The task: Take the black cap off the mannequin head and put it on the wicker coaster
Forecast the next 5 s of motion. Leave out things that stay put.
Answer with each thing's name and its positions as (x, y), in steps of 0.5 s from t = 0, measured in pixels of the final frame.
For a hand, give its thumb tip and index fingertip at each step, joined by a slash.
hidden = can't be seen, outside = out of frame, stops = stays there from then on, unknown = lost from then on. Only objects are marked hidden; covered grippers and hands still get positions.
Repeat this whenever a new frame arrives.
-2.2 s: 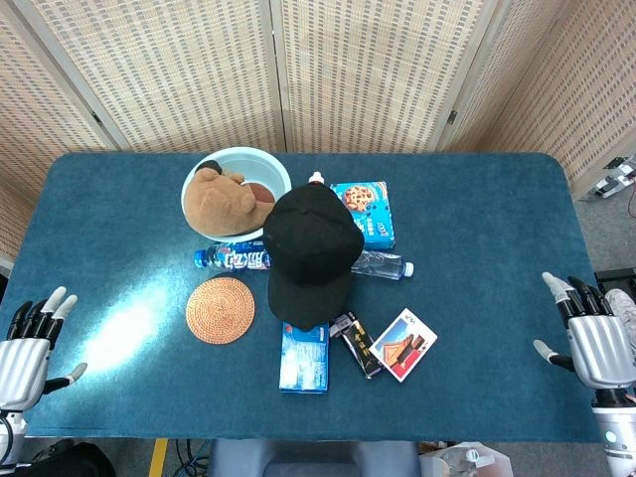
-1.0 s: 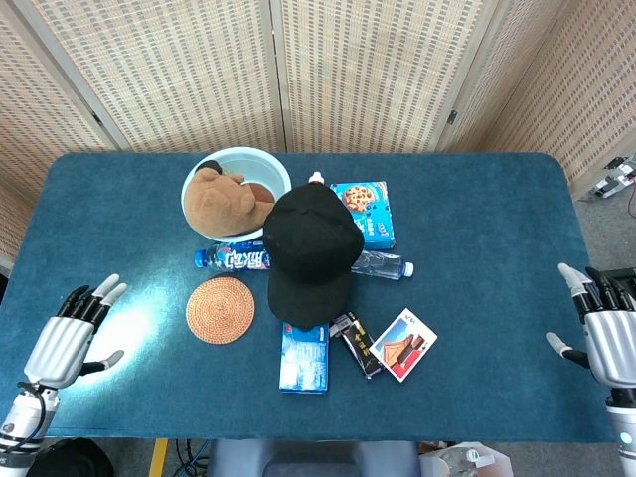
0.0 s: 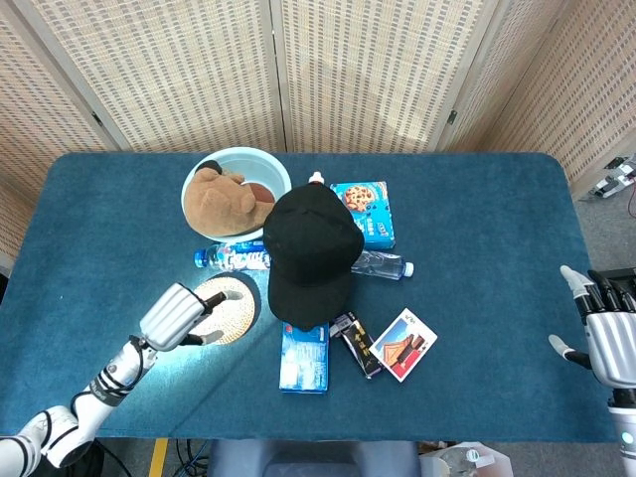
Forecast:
black cap: (312, 254) (312, 254) (312, 254) (312, 253) (311, 252) (311, 247) (311, 241) (311, 238) (314, 225) (316, 206) (314, 183)
left robot hand: (222, 333)/(241, 295) (249, 326)/(266, 293) (267, 322)/(281, 291) (282, 319)/(295, 288) (284, 318)/(298, 286) (281, 311)/(295, 281) (277, 303)/(290, 275) (277, 292)/(287, 270) (282, 272)/(290, 252) (286, 245)/(295, 224) (286, 209)/(291, 191)
right robot hand: (551, 337)/(562, 267) (554, 338)/(565, 269) (557, 340)/(570, 270) stops

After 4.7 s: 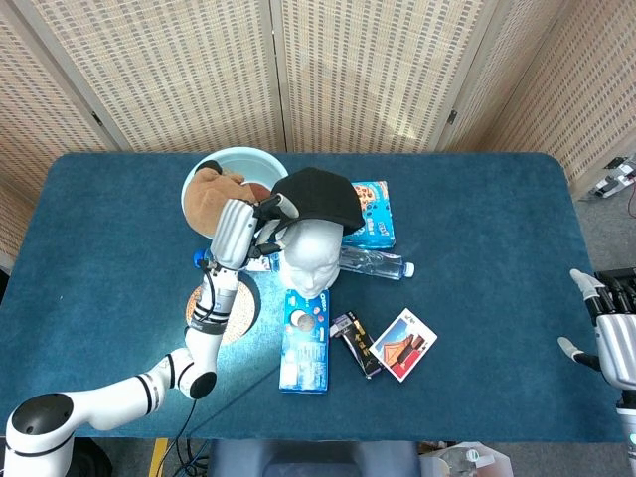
black cap: (316, 201) (313, 172) (251, 157) (209, 164) (168, 185) (142, 218) (166, 262) (185, 275) (192, 281) (193, 289) (186, 297)
left robot hand: (286, 240)/(297, 215) (285, 189)/(286, 175) (212, 173)/(212, 156) (157, 191)/(157, 175) (114, 221)/(116, 208) (102, 246)/(103, 234) (132, 282)/(134, 270) (160, 301)/(164, 287) (168, 317)/(177, 301) (161, 330)/(177, 305) (141, 341)/(159, 293)
right robot hand: (559, 339)/(571, 270) (561, 340)/(574, 271) (558, 339)/(569, 271) (555, 339)/(565, 271) (553, 339)/(563, 270) stops

